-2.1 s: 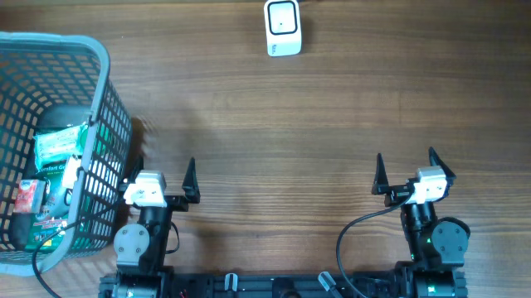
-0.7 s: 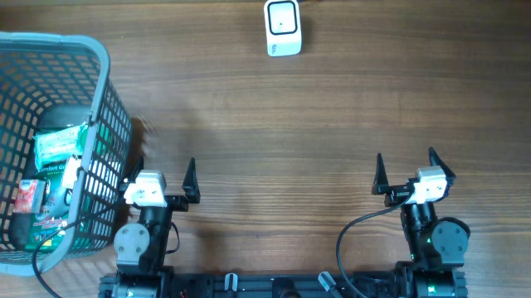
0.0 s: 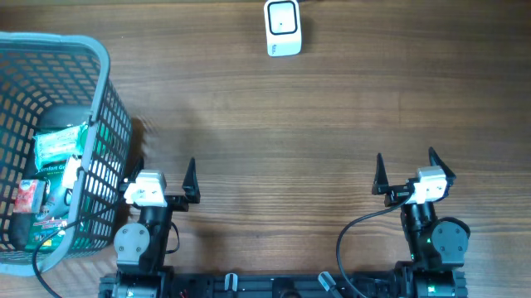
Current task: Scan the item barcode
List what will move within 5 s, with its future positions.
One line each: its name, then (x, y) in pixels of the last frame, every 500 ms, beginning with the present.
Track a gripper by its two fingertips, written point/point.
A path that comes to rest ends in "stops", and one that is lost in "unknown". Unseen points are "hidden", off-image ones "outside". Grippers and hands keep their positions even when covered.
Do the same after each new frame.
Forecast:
robot's left gripper: (146, 157)/(190, 160) (146, 157)/(190, 160) (158, 154)/(202, 163) (158, 149)/(203, 161) (159, 150)/(205, 164) outside/(56, 121) outside/(28, 75) outside (57, 138)/(75, 97) (89, 155)/(105, 119) (108, 159)/(118, 138)

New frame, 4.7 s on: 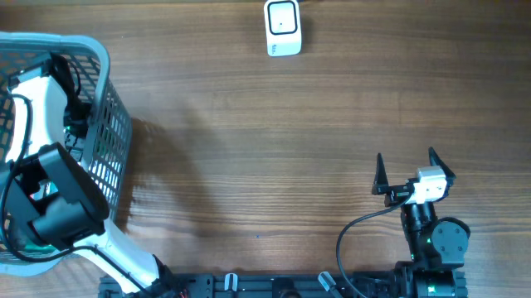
jar with green lid: hidden hidden hidden (302, 113) (305, 147) (311, 161) (315, 165) (315, 165) stops
robot's left gripper: (96, 163)/(112, 128) (107, 160)/(117, 141) (33, 118)/(39, 84) (267, 94)/(291, 82) (299, 146)/(323, 141) (303, 170)/(328, 164) (309, 168)/(334, 163) (290, 169)/(328, 162) (78, 112)/(108, 59) (57, 195)/(62, 151) (94, 200)/(104, 162)

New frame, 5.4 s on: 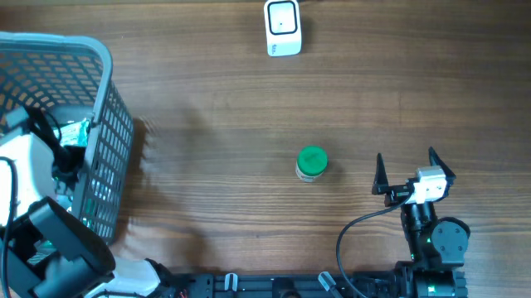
white packet: (85, 172) (149, 141) (220, 113) (251, 132) (252, 155) stops
robot's left gripper: (95, 190)/(100, 175) (44, 136)/(49, 112) (217, 123)/(233, 109) (243, 144)/(259, 131) (219, 135)/(251, 102) outside (64, 160)/(71, 120) (86, 162)/(87, 157) (53, 136)/(53, 136) (33, 166)/(30, 114) (82, 168)/(79, 130)

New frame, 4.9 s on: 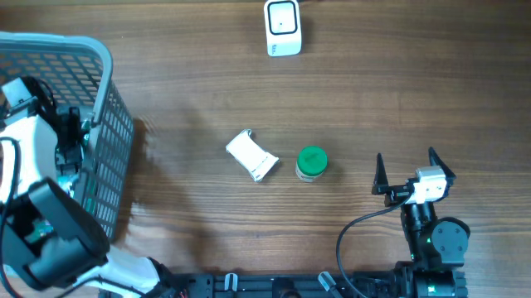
teal wipes pack: (66, 144) (66, 144) hidden (244, 127) (274, 188) stops
small red tissue pack: hidden hidden hidden (31, 199) (31, 199) hidden hidden hidden hidden hidden (213, 77)
robot's left gripper: (81, 168)/(78, 129) (70, 165)/(70, 126) (54, 137)/(54, 135) (234, 148)/(235, 147) (252, 178)/(293, 169) (15, 179)/(11, 117) (30, 204)/(36, 168) (44, 209)/(43, 173) (36, 205)/(36, 196) (7, 119)/(7, 118) (279, 111)/(279, 111)

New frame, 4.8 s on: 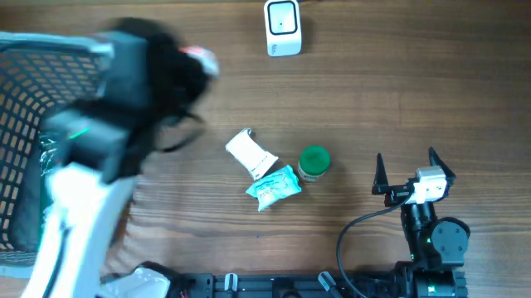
small red tissue pack: (197, 63) (237, 98) (277, 134) (285, 141) stops
green 3M gloves package: (65, 187) (65, 187) (65, 187) (66, 186) (65, 185) (41, 142) (77, 73) (264, 83) (346, 130) (355, 143) (356, 146)
robot's left gripper: (202, 73)/(204, 71) (277, 140)/(296, 136) (33, 126)/(55, 64) (76, 188)/(39, 160) (96, 187)/(68, 168) (61, 152)/(61, 152) (48, 88)/(48, 87) (296, 85)/(297, 85) (360, 132)/(361, 132) (339, 91)/(383, 103) outside

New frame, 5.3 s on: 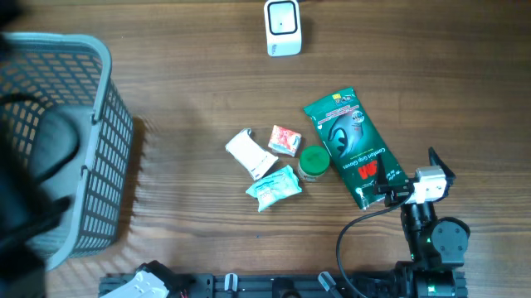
robot's left gripper: outside outside/(12, 61) outside outside outside (101, 175)/(161, 182) (142, 155)/(188, 161) (158, 182)/(198, 184) (162, 196)/(201, 197) stops
robot's right gripper: (380, 155)/(428, 149) (380, 155)/(428, 149) (380, 155)/(428, 149) (380, 155)/(428, 149) (380, 155)/(428, 149) (357, 165)/(393, 151) (350, 199)/(380, 178) (356, 156)/(387, 163) (334, 139)/(376, 154) (320, 149)/(368, 153) (300, 142)/(340, 159)

